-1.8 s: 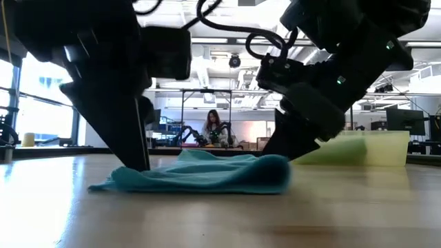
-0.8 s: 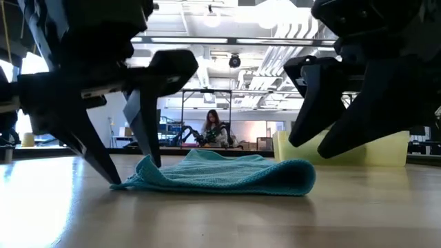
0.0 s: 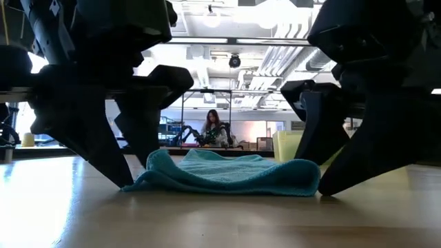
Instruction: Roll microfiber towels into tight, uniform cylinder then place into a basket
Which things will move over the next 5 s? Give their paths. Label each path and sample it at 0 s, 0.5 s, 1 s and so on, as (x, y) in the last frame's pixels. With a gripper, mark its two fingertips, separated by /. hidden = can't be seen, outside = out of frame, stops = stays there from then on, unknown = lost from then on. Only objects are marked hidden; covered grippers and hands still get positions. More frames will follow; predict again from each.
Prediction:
teal microfiber towel: (226, 175) (216, 167) (206, 158) (198, 153) (197, 161) (197, 164) (193, 166) (189, 166) (187, 166) (190, 168) (193, 168)
left gripper: (129, 188)/(156, 174) (126, 173)/(146, 163) (122, 158)/(136, 151) (120, 149)/(127, 145) (120, 167)/(127, 163) (120, 174)/(127, 170) (120, 174)/(127, 170) (123, 158)/(129, 155) (136, 126)/(142, 125) (138, 159)/(149, 154) (135, 174)/(146, 168)
right gripper: (324, 194)/(295, 173) (309, 182)/(288, 166) (293, 169)/(281, 159) (281, 156)/(275, 150) (283, 140)/(278, 135) (269, 137)/(265, 132) (258, 151)/(252, 146) (261, 164)/(255, 159) (267, 171)/(260, 165) (268, 172)/(262, 166) (262, 137)/(256, 132)

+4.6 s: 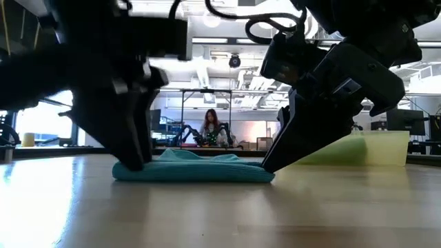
teal microfiber towel: (190, 168) (194, 167) (191, 168) (188, 168) (184, 168) (175, 163) (172, 157) (179, 162) (186, 166) (195, 164) (193, 163)
left gripper: (136, 170)/(148, 165) (134, 175)/(146, 169) (122, 156)/(135, 152) (110, 136)/(124, 136) (100, 119)/(115, 121) (95, 115)/(114, 114) (100, 130)/(120, 122) (130, 162)/(142, 149) (131, 177)/(145, 166) (141, 179)/(150, 169) (148, 151)/(156, 143)
right gripper: (269, 172)/(262, 166) (260, 129)/(255, 124) (253, 147)/(250, 139) (245, 164)/(245, 155) (240, 178)/(242, 167) (236, 162)/(237, 157) (227, 142)/(229, 145) (228, 151)/(231, 151) (267, 158)/(254, 152) (269, 105)/(249, 101) (265, 129)/(251, 123)

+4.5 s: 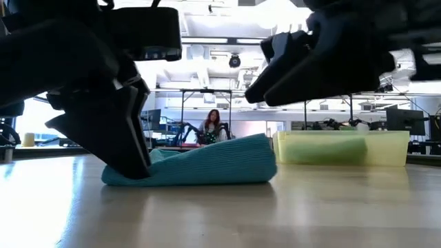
teal microfiber towel: (195, 164) (193, 163) (191, 163) (189, 163) (192, 162) (198, 167) (181, 168) (185, 171) (196, 169) (197, 173) (192, 172)
left gripper: (141, 179)/(150, 169) (148, 151)/(156, 143) (155, 123)/(162, 117) (161, 95)/(168, 90) (130, 112)/(148, 110) (146, 178)/(155, 166) (126, 180)/(134, 167) (123, 183)/(124, 171) (132, 187)/(114, 172) (138, 187)/(118, 173) (145, 177)/(122, 166)
right gripper: (269, 105)/(249, 101) (265, 129)/(251, 123) (262, 154)/(254, 145) (258, 178)/(256, 167) (254, 174)/(257, 167) (254, 174)/(257, 167) (254, 174)/(257, 167) (260, 176)/(260, 167) (298, 125)/(273, 123) (297, 172)/(273, 155) (278, 182)/(263, 164)

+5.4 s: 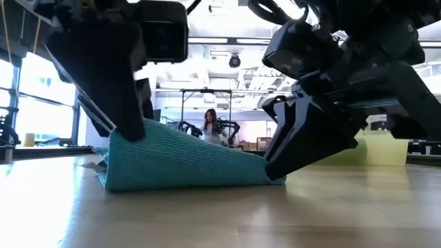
teal microfiber towel: (185, 161) (214, 165) (212, 165) (211, 165) (209, 165) (213, 173) (210, 179) (207, 180) (203, 180) (193, 178) (191, 170)
left gripper: (136, 141)/(122, 140) (107, 92)/(102, 87) (138, 90)/(115, 88) (170, 89)/(127, 89) (172, 110)/(141, 108) (139, 164)/(153, 152) (125, 185)/(148, 171) (117, 190)/(144, 174) (114, 192)/(142, 174) (114, 176)/(136, 162) (106, 123)/(111, 117)
right gripper: (271, 179)/(265, 165) (321, 170)/(310, 160) (314, 169)/(310, 165) (307, 168)/(311, 170) (303, 167)/(311, 174) (299, 166)/(308, 172) (304, 162)/(294, 157) (308, 169)/(286, 156) (308, 181)/(278, 161) (293, 194)/(266, 169) (270, 180)/(270, 166)

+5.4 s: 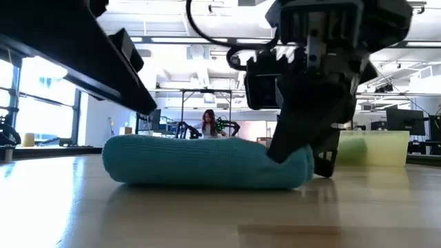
teal microfiber towel: (207, 163) (200, 165) (193, 167) (187, 169) (176, 169) (168, 171) (158, 172) (145, 163) (149, 158) (157, 164) (160, 171)
left gripper: (149, 114)/(141, 110) (133, 139)/(131, 131) (117, 165)/(120, 152) (101, 191)/(110, 174) (83, 192)/(91, 176) (84, 192)/(93, 176) (85, 184)/(95, 168) (81, 146)/(95, 136) (101, 124)/(112, 119) (122, 139)/(130, 132) (106, 181)/(123, 169)
right gripper: (274, 162)/(289, 163) (272, 148)/(278, 145) (270, 133)/(267, 127) (268, 119)/(256, 110) (356, 83)/(306, 81) (316, 135)/(273, 121) (282, 175)/(252, 151) (255, 192)/(245, 164) (249, 182)/(249, 160) (250, 176)/(252, 159) (262, 161)/(256, 150)

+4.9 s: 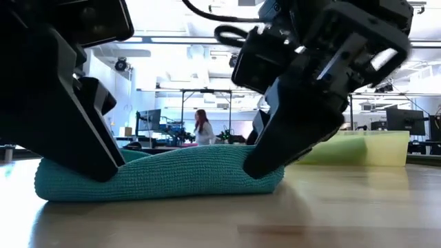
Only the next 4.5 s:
teal microfiber towel: (160, 174) (158, 164) (158, 166) (152, 170) (146, 174) (146, 163) (157, 164) (167, 167) (170, 166) (176, 166)
left gripper: (106, 181)/(124, 169) (107, 181)/(121, 169) (107, 181)/(121, 169) (102, 173)/(118, 164) (96, 165)/(115, 160) (69, 114)/(95, 126) (82, 151)/(108, 147) (97, 184)/(114, 168) (94, 183)/(103, 170) (91, 185)/(100, 171)
right gripper: (251, 177)/(253, 160) (292, 113)/(261, 118) (270, 119)/(242, 101) (254, 152)/(241, 131) (238, 184)/(240, 161) (227, 176)/(235, 161) (225, 175)/(234, 162) (235, 173)/(241, 158) (272, 139)/(261, 127) (306, 122)/(272, 111)

